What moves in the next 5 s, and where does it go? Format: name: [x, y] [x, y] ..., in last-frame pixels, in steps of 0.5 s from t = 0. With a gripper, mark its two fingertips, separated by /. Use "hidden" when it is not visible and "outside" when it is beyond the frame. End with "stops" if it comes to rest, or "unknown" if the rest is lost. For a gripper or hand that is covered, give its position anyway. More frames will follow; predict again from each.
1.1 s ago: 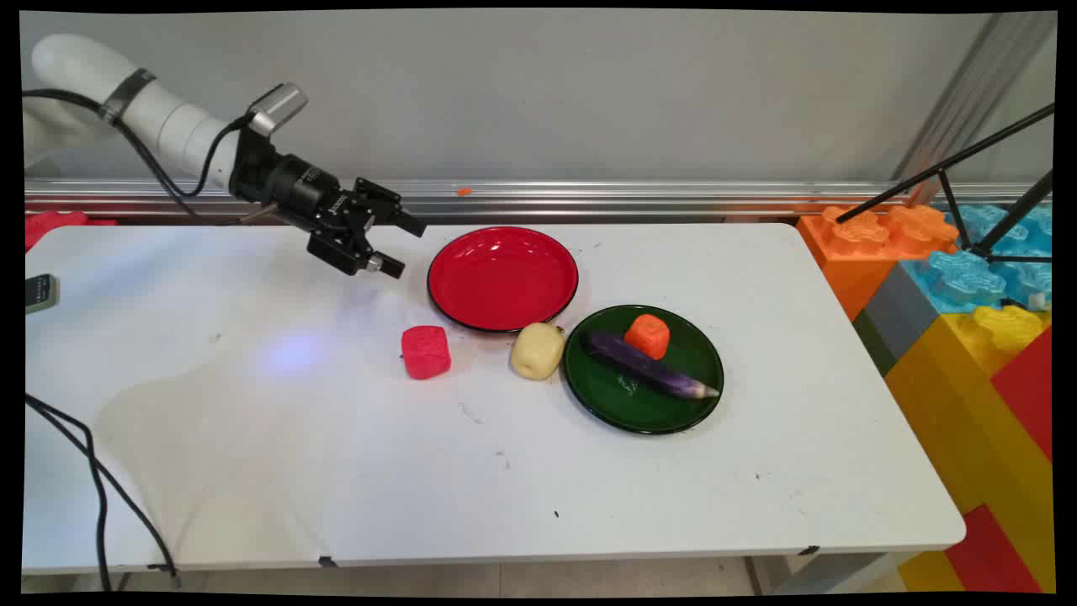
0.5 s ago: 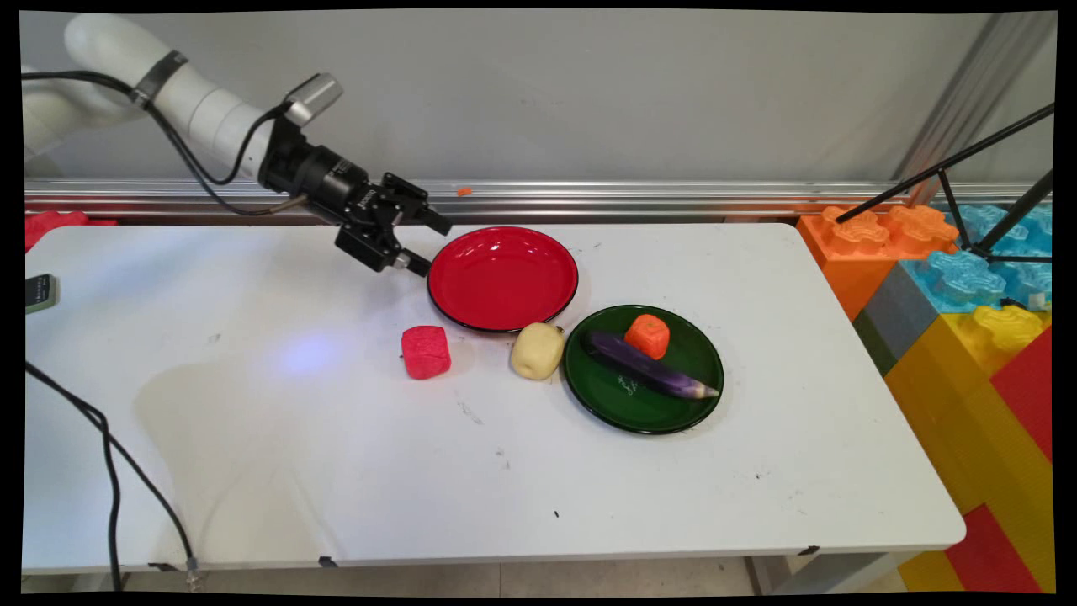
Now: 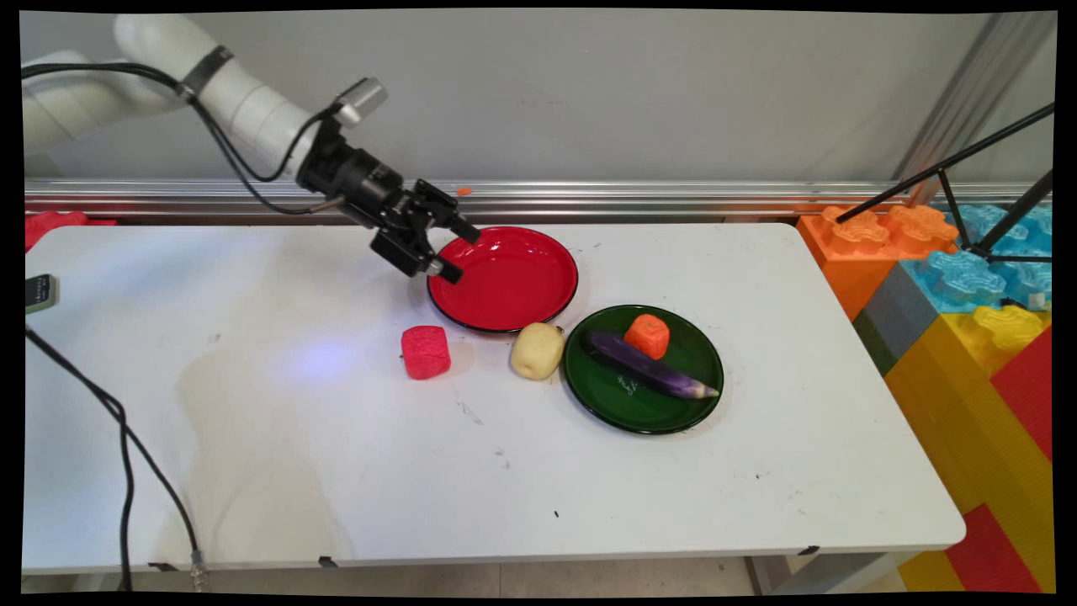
black robot gripper: [458, 278]/[476, 237] [513, 282]/[524, 244] [549, 293]/[557, 256] [575, 308]/[581, 271] [601, 323]/[606, 286] [603, 339]/[612, 304] [603, 356]/[615, 322] [604, 364]/[620, 330] [607, 365]/[624, 336] [605, 365]/[620, 341] [601, 361]/[614, 339]

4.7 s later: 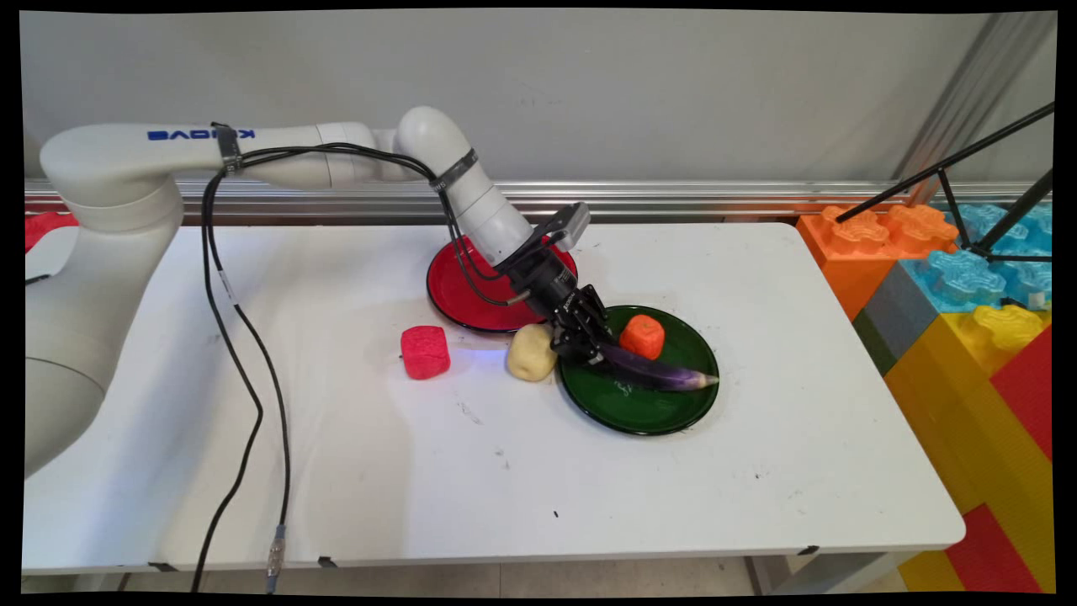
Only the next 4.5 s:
purple eggplant: [646, 367] [648, 360] [650, 353] [641, 347] [588, 348] [529, 365] [491, 386] [487, 399] [494, 406] [496, 412]
black robot gripper: [602, 365]/[616, 343] [599, 357]/[612, 335] [596, 348]/[607, 327] [584, 342]/[594, 320] [531, 342]/[544, 320] [475, 357]/[491, 335] [442, 378]/[462, 356] [440, 390]/[462, 370] [447, 397]/[471, 378] [449, 402]/[476, 382]

